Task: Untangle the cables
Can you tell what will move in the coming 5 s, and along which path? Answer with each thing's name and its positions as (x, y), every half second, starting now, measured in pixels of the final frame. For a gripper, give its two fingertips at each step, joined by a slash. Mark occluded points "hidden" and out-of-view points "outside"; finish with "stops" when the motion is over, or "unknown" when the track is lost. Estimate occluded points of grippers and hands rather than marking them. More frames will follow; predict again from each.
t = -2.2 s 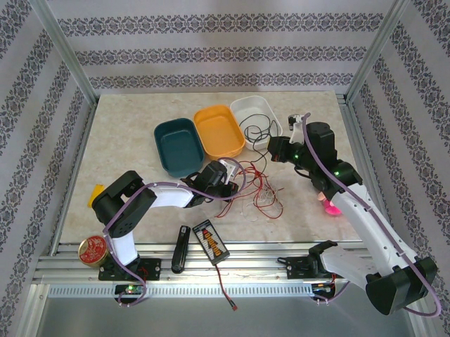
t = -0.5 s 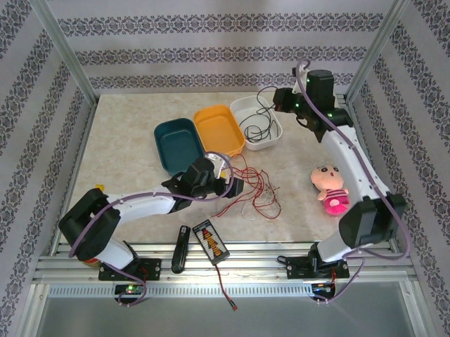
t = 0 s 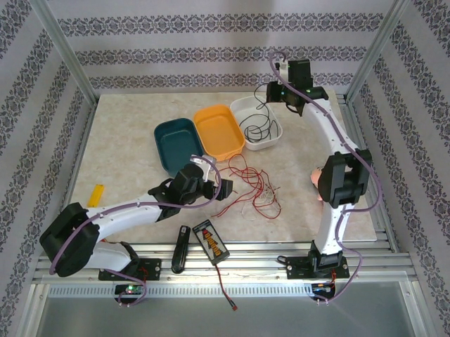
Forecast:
robot's left gripper: (209, 174)/(230, 182) (205, 175)/(227, 182) (204, 176)/(226, 182) (199, 175)/(222, 180) (199, 174)/(222, 179) (203, 171)/(226, 176) (206, 167)/(230, 171) (207, 174)/(230, 177) (212, 184)/(226, 185) (219, 184)/(220, 184) (226, 173)/(226, 173)
robot's right gripper: (270, 90)/(270, 90) (263, 108)/(263, 108) (261, 115)/(264, 114) (270, 115)/(275, 115) (273, 116)/(282, 117) (261, 133)/(269, 133) (267, 163)/(276, 163) (274, 184)/(282, 184) (272, 182)/(279, 183) (273, 179)/(281, 181) (269, 178)/(277, 179)

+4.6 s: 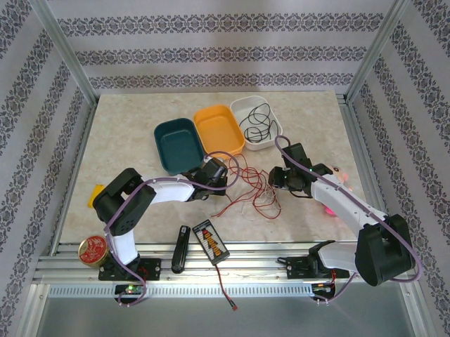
red cable: (254, 191) (252, 184) (252, 179) (251, 161) (250, 140) (249, 134) (248, 129) (247, 125) (244, 117) (245, 111) (244, 103)
red cable: (265, 196) (265, 196) (264, 194) (257, 187) (250, 173) (247, 170) (246, 168) (246, 166) (241, 172) (241, 182) (247, 181)
thin white cable: (259, 201) (259, 201) (258, 200) (256, 194) (258, 191) (261, 192) (262, 190) (263, 189) stops
robot's left gripper: (220, 184)/(220, 184) (228, 170)/(228, 170) (237, 160)/(237, 160) (242, 134)/(242, 134) (241, 108)/(241, 108) (249, 109)/(249, 109) (251, 106)/(251, 106) (233, 88)/(233, 88) (226, 71)/(226, 71) (231, 69)/(231, 69) (225, 59)/(225, 59)
robot's right gripper: (273, 179)/(281, 181) (268, 177)/(276, 179) (265, 175)/(273, 176) (265, 169)/(274, 170) (266, 169)/(275, 171) (250, 170)/(261, 169) (246, 173)/(254, 171) (253, 177)/(260, 177) (256, 182)/(265, 181) (263, 184)/(272, 184) (268, 184)/(277, 185)

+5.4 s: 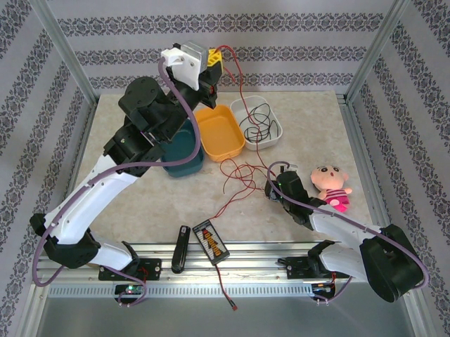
red cable: (240, 95) (219, 77) (195, 65) (206, 94) (203, 130) (152, 134) (141, 127) (172, 118) (193, 107) (202, 99) (203, 95)
red cable: (247, 173) (252, 190) (250, 184) (253, 175) (262, 162) (273, 173) (269, 172) (260, 186) (253, 194) (251, 198) (249, 200)
robot's left gripper: (217, 53)/(217, 53) (183, 30)/(183, 30) (147, 10)/(147, 10) (172, 51)/(172, 51) (185, 113)/(185, 113) (92, 124)/(92, 124) (71, 116)/(71, 116) (132, 102)/(132, 102) (170, 85)/(170, 85) (175, 69)/(175, 69) (169, 63)/(169, 63)
robot's right gripper: (269, 184)/(278, 185) (273, 188)/(278, 189) (276, 190)/(277, 191) (276, 185)/(276, 186) (284, 166)/(284, 166) (302, 176)/(302, 176) (299, 179)/(299, 180) (277, 182)/(284, 183) (258, 179)/(269, 178) (250, 173)/(262, 170) (241, 183)/(251, 176)

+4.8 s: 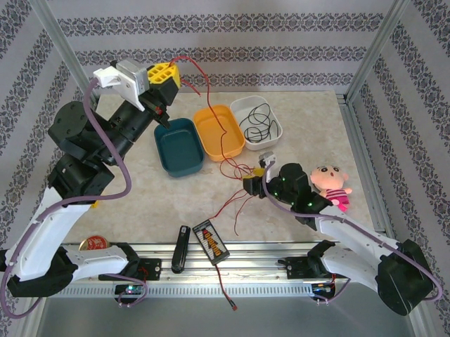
red cable: (205, 97) (201, 93) (188, 94) (176, 89) (170, 90) (163, 90) (156, 92) (165, 91) (159, 105) (170, 123) (179, 140)
red cable: (250, 199) (248, 200) (248, 202) (251, 206) (252, 206) stops
robot's left gripper: (175, 66)/(175, 66) (168, 62)/(168, 62) (146, 62)/(146, 62) (130, 62)/(130, 62) (110, 60)/(110, 60) (148, 54)/(148, 54) (135, 44)/(135, 44) (131, 51)/(131, 51) (136, 62)/(136, 62) (149, 84)/(149, 84) (160, 122)/(160, 122)
robot's right gripper: (243, 177)/(253, 172) (239, 184)/(247, 179) (250, 175)/(250, 175) (265, 172)/(265, 172) (267, 174)/(267, 174) (264, 169)/(273, 170) (263, 167)/(274, 169) (260, 166)/(281, 168) (264, 165)/(286, 168) stops

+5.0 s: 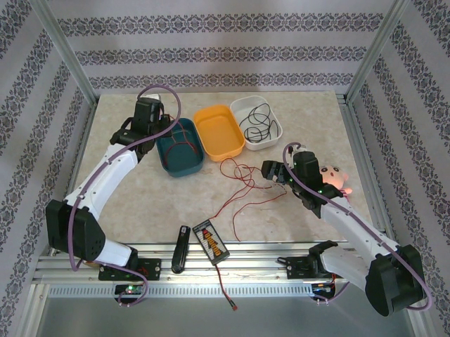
red cable: (237, 189) (237, 189) (237, 189) (237, 189) (237, 189) (237, 189) (237, 189) (240, 187) (250, 176) (251, 168) (249, 162)
robot's left gripper: (160, 122)/(160, 122) (166, 127)/(166, 127) (167, 138)/(167, 138) (162, 136)/(174, 136) (177, 136)/(194, 137) (223, 181)/(234, 188) (241, 192)/(248, 201) (248, 190)/(248, 190) (260, 164)/(260, 164) (259, 159)/(259, 159) (253, 156)/(253, 156)
robot's right gripper: (266, 164)/(289, 168) (267, 166)/(289, 170) (268, 165)/(291, 169) (269, 166)/(291, 170) (271, 167)/(293, 172) (274, 168)/(296, 176) (274, 167)/(295, 177) (273, 167)/(294, 177) (271, 166)/(291, 175) (274, 164)/(288, 169) (270, 168)/(283, 168)

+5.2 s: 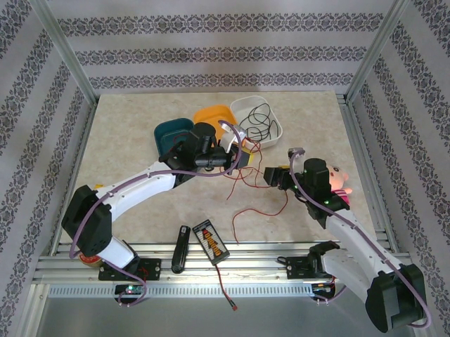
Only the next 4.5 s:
red cable: (248, 159) (232, 146) (197, 133) (176, 134) (176, 142) (179, 145) (182, 147) (184, 149) stops
robot's left gripper: (252, 155)/(252, 155) (243, 152)/(243, 152) (193, 119)/(193, 119) (173, 116)/(173, 116) (174, 125)/(174, 125) (177, 128)/(177, 128) (177, 135)/(181, 134) (176, 138)/(183, 136) (183, 145)/(186, 144) (184, 158)/(186, 157)
robot's right gripper: (265, 168)/(278, 168) (265, 165)/(285, 167) (269, 164)/(289, 168) (271, 165)/(292, 170) (273, 164)/(294, 170) (274, 163)/(294, 170) (278, 169)/(299, 178) (286, 179)/(305, 187) (288, 182)/(308, 190) (289, 181)/(308, 190)

